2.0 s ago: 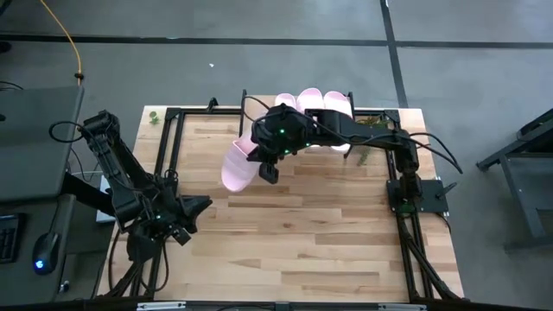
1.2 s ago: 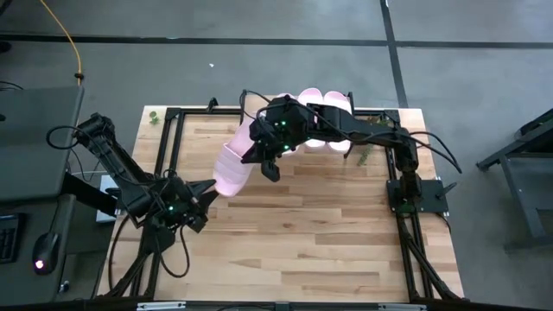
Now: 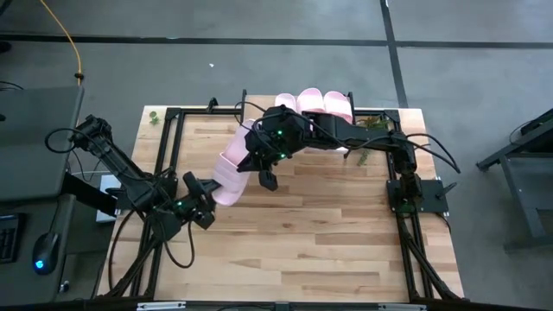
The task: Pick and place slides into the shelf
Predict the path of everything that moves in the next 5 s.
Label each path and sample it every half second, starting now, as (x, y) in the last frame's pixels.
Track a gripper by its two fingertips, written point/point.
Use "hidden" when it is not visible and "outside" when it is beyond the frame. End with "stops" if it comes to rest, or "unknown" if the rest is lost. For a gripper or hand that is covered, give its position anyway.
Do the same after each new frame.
pink slide with ribbed strap: (235, 162) (234, 164) (233, 165) (235, 163) (241, 156) (246, 149) (251, 140) (253, 131) (253, 124) (257, 127) (258, 128)
robot's left gripper: (226, 181)/(228, 188) (228, 184)/(228, 185) (227, 183)/(227, 184) (227, 182)/(227, 184) (227, 182)/(227, 183) (239, 166)/(239, 168) (247, 159)/(247, 160) (250, 148)/(250, 150) (251, 140)/(251, 141) (254, 142)/(254, 143) (258, 143)/(258, 144)
robot's right gripper: (238, 170)/(238, 170) (236, 169)/(236, 169) (237, 166)/(237, 164) (240, 155)/(241, 146) (263, 128)/(268, 120) (278, 144)/(282, 135) (281, 166)/(284, 157) (282, 176)/(285, 166) (283, 183)/(286, 174) stops

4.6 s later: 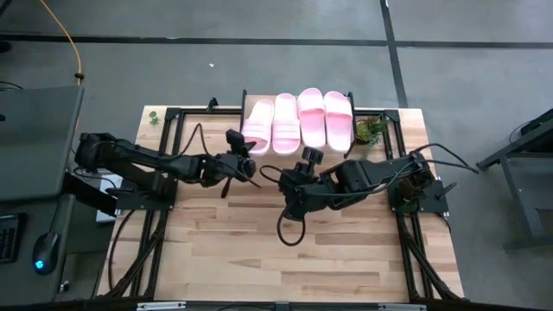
robot's left gripper: (256, 142)/(256, 144) (257, 142)/(257, 144) (259, 146)/(259, 148) (257, 146)/(258, 148) (258, 143)/(258, 145) (259, 141)/(259, 150) (258, 141)/(259, 152) (261, 151)/(262, 161) (269, 169)/(268, 182) (261, 180)/(259, 192) (258, 175)/(257, 186)
robot's right gripper: (283, 183)/(286, 174) (283, 183)/(286, 174) (283, 183)/(286, 174) (283, 183)/(286, 174) (282, 184)/(285, 174) (282, 184)/(285, 174) (282, 184)/(285, 174) (282, 184)/(285, 174) (284, 192)/(286, 182) (306, 192)/(308, 180) (339, 165)/(340, 152)

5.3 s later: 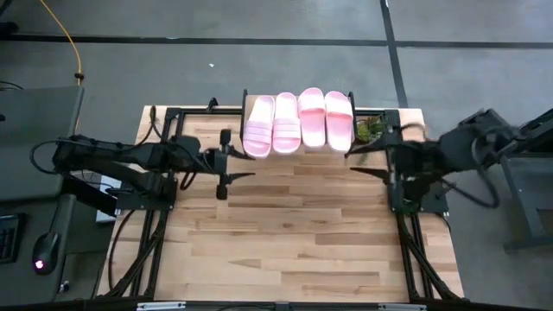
robot's left gripper: (256, 161)/(255, 173) (254, 158)/(252, 170) (245, 155)/(243, 167) (243, 156)/(240, 168) (231, 162)/(228, 174) (224, 164)/(222, 175) (223, 166)/(221, 177) (217, 168)/(215, 178) stops
robot's right gripper: (347, 169)/(347, 155) (359, 155)/(358, 142) (380, 142)/(378, 130) (373, 160)/(372, 149) (364, 174)/(363, 163) (358, 179)/(357, 169) (356, 182)/(356, 172) (357, 185)/(356, 175) stops

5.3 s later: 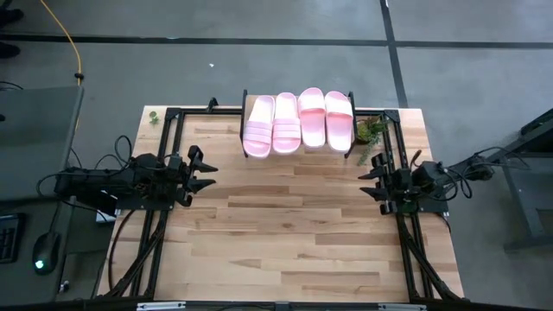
robot's right gripper: (360, 187)/(359, 178) (356, 190)/(355, 181) (353, 193)/(351, 184) (350, 196)/(348, 187) stops

